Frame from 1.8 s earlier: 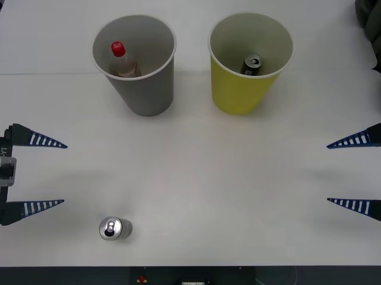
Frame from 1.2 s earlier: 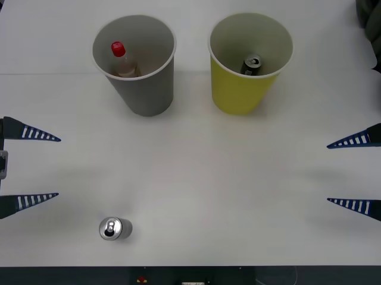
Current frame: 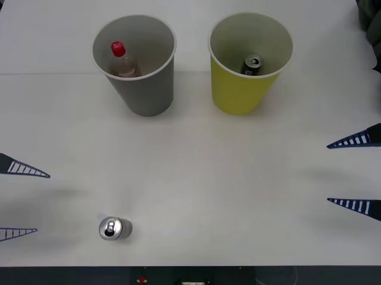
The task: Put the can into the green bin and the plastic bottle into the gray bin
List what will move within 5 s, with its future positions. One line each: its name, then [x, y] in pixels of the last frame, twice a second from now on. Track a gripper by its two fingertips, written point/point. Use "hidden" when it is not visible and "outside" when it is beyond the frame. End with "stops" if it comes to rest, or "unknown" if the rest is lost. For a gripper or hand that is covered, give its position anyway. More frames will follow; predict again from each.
dark soda can with green band: [115, 229] [115, 229] [115, 229] [115, 229] [115, 229] [115, 229] [117, 227] [120, 222] [134, 208] [151, 191] [159, 160]
robot's left gripper: [37, 227]/[49, 178] [43, 243]/[56, 194] [70, 252]/[82, 206] [97, 251]/[104, 207] [121, 248]/[123, 205] [129, 249]/[130, 206] [129, 233]/[130, 220] [134, 224]/[134, 221] [140, 215]/[141, 212] [165, 193]/[165, 191] [177, 152]/[175, 150]

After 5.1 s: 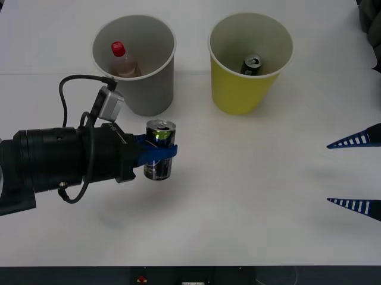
dark soda can with green band: [160, 150] [157, 102] [208, 42] [257, 17] [267, 25] [262, 33] [261, 67] stops
robot's left gripper: [177, 143]/[175, 141] [175, 96]/[173, 94] [227, 36]/[225, 35] [275, 9]/[272, 8] [283, 20]/[280, 19] [283, 31]/[264, 21] [276, 33]/[244, 12] [222, 60]/[198, 31] [165, 102]/[149, 65] [117, 143]/[110, 99] [77, 183]/[78, 135]

